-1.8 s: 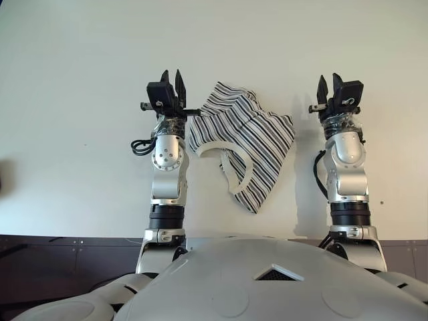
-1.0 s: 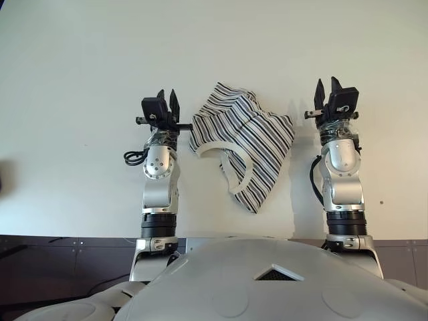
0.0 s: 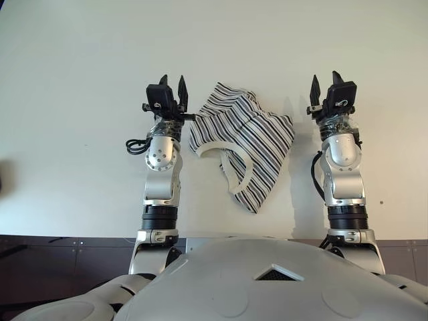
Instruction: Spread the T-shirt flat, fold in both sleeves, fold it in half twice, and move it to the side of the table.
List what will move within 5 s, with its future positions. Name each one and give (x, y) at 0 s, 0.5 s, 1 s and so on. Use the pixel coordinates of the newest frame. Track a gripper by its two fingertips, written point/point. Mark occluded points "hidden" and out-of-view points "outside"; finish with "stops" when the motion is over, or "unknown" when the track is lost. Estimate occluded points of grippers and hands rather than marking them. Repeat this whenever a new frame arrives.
black and white striped T-shirt: (243, 142) (247, 147) (242, 148) (243, 148) (243, 148) (243, 148) (246, 144) (249, 141) (251, 141) (249, 134) (247, 109)
left gripper: (166, 74)/(182, 75) (214, 118)/(221, 130) (197, 148)/(198, 162) (191, 156)/(190, 171) (187, 158)/(184, 172) (189, 160)/(186, 169) (192, 135)/(190, 141) (195, 115)/(194, 121) (198, 112)/(196, 119) (194, 96)/(192, 103) (189, 72)/(187, 78)
right gripper: (315, 74)/(334, 71) (261, 175)/(264, 157) (294, 157)/(301, 141) (302, 143)/(311, 127) (306, 134)/(316, 118) (303, 132)/(313, 117) (303, 170)/(312, 156) (297, 191)/(304, 176) (292, 186)/(296, 173) (302, 167)/(304, 160) (314, 143)/(317, 138)

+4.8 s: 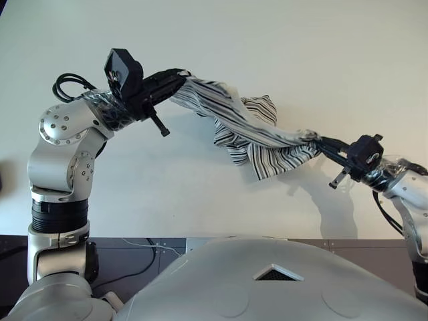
black and white striped T-shirt: (246, 126) (248, 84) (250, 41) (253, 10) (265, 51) (280, 111) (272, 148) (272, 152) (272, 151) (274, 158) (274, 161)
left gripper: (189, 72)/(187, 78) outside outside outside outside (189, 142)/(189, 148) (201, 198)/(199, 203) (205, 111)/(207, 122) (253, 84)/(255, 96) (274, 94)/(274, 104) (283, 91)/(283, 104)
right gripper: (314, 143)/(317, 138) outside outside outside outside (389, 147)/(389, 141) (338, 217)/(336, 211) (336, 151)/(336, 139) (294, 115)/(296, 105) (300, 115)/(301, 105) (301, 117)/(302, 107)

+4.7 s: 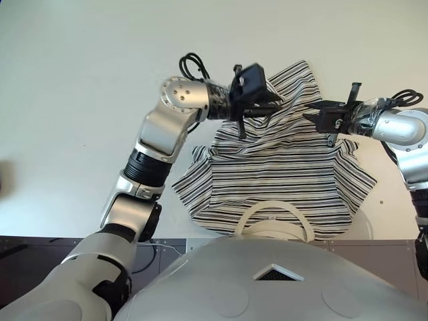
black and white striped T-shirt: (274, 161) (274, 161) (274, 161) (274, 161) (273, 155) (261, 143) (257, 139) stops
left gripper: (283, 98)/(282, 108) (283, 87)/(283, 101) (283, 75)/(284, 95) (274, 70)/(275, 93) (241, 78)/(244, 97) (211, 70)/(217, 83) (192, 96)/(200, 104) (176, 131)/(186, 135) (160, 166)/(171, 166) (162, 168)/(166, 169) (180, 150)/(182, 153)
right gripper: (302, 115)/(304, 105) (299, 118)/(301, 108) (297, 121)/(298, 111) (294, 123)/(296, 114) (296, 119)/(298, 109) (301, 100)/(304, 91) (334, 94)/(338, 87) (373, 93)/(378, 88) (413, 91)/(419, 89) (417, 86)/(426, 86) (412, 88)/(423, 89)

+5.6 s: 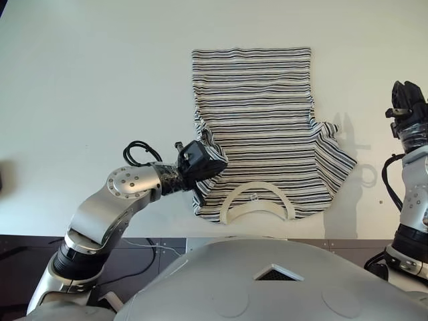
black and white striped T-shirt: (259, 137) (259, 137) (259, 137) (259, 137) (259, 137) (258, 137) (256, 136) (255, 136) (255, 130) stops
left gripper: (226, 162)/(227, 165) (219, 146)/(222, 151) (212, 130)/(218, 136) (205, 114)/(213, 122) (210, 118)/(218, 125) (210, 118)/(218, 125) (213, 118)/(220, 126) (211, 145)/(216, 154) (211, 153)/(215, 163) (195, 171)/(197, 183) (188, 183)/(188, 197)
right gripper: (397, 81)/(407, 81) (385, 104)/(395, 104) (374, 128)/(382, 127) (362, 151)/(369, 150) (345, 159)/(349, 158) (326, 156)/(330, 154) (299, 166)/(304, 164) (310, 156)/(315, 151) (303, 165)/(307, 159) (323, 175)/(330, 166) (339, 177)/(349, 165)

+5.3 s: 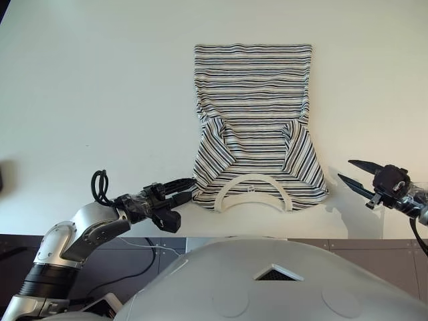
black and white striped T-shirt: (255, 128) (255, 128) (255, 128) (255, 128) (255, 128) (256, 134) (261, 152) (260, 131) (247, 116) (244, 114) (250, 113)
left gripper: (197, 181)/(194, 195) (203, 187)/(200, 196) (203, 188)/(200, 192) (203, 188)/(200, 192) (201, 187)/(199, 191) (198, 191)/(196, 195) (188, 182)/(186, 188) (177, 101)/(177, 110) (193, 89)/(192, 93) (186, 72)/(194, 80) (222, 98)/(226, 115)
right gripper: (337, 174)/(348, 160) (334, 175)/(344, 162) (335, 191)/(336, 173) (325, 195)/(321, 179) (323, 193)/(317, 180) (325, 194)/(320, 190) (353, 187)/(348, 180) (361, 113)/(364, 102) (311, 89)/(313, 86) (293, 77)/(297, 70) (294, 86)/(296, 78)

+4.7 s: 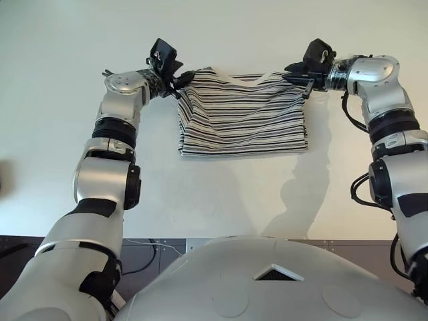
black and white striped T-shirt: (243, 113) (255, 112) (254, 132) (242, 131) (238, 132) (237, 129) (236, 128) (236, 128) (236, 128) (233, 131) (232, 131)
left gripper: (183, 64)/(195, 74) (248, 121)/(247, 142) (219, 125)/(216, 143) (224, 137)/(222, 155) (225, 165)/(223, 181) (221, 153)/(218, 170) (199, 169)/(196, 183) (211, 175)/(207, 188) (211, 183)/(209, 187) (208, 186)/(205, 191) (207, 186)/(205, 190)
right gripper: (282, 76)/(284, 69) (302, 92)/(304, 84) (306, 145)/(304, 138) (303, 140)/(305, 132) (277, 140)/(280, 132) (290, 145)/(292, 138) (305, 155)/(307, 148) (303, 157)/(305, 150) (300, 165)/(300, 158) (287, 179)/(284, 168) (280, 180)/(275, 174)

